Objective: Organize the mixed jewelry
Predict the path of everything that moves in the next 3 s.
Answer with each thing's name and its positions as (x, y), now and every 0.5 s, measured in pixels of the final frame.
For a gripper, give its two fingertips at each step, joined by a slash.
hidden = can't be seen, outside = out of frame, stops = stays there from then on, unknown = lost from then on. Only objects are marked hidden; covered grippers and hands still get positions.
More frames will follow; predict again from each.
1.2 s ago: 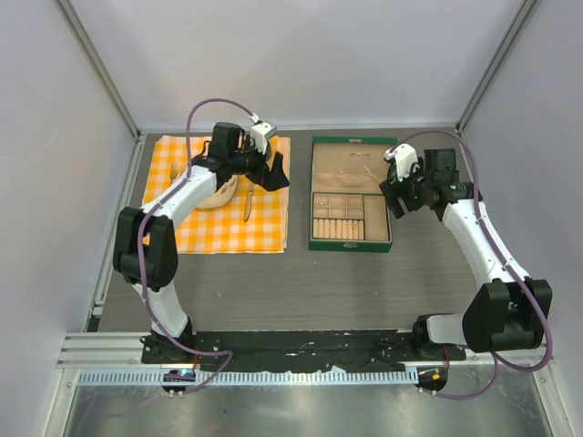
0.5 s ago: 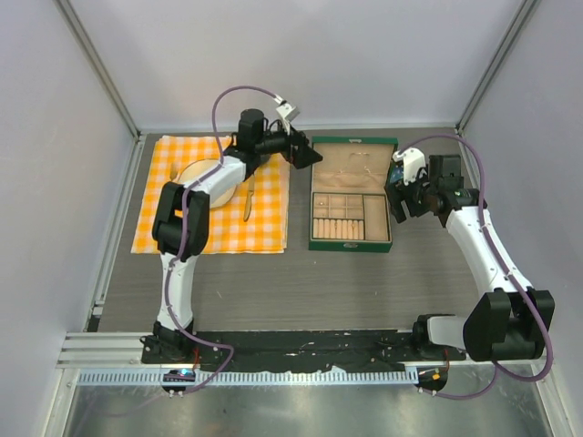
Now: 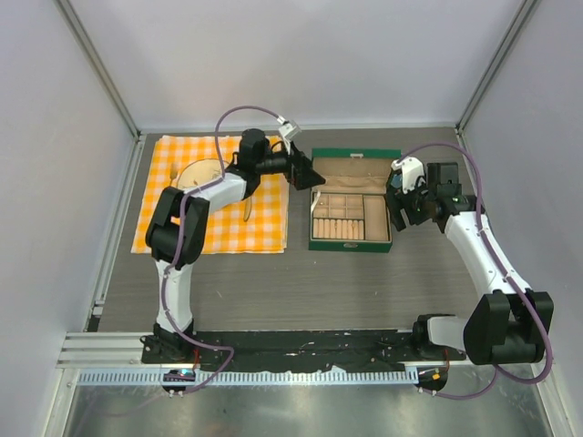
green jewelry box: (353, 200) (351, 217) stops
robot's left gripper: (316, 166)/(326, 181) (297, 191)/(308, 210) (304, 196)/(318, 216) (332, 205)/(349, 228) (334, 205)/(352, 229) (311, 181)/(335, 205) (203, 141)/(237, 147)
robot's right gripper: (392, 220)/(416, 207) (395, 222)/(419, 208) (395, 229)/(419, 213) (398, 228)/(423, 214) (401, 230)/(427, 217) (402, 215)/(432, 205) (408, 160)/(443, 159)

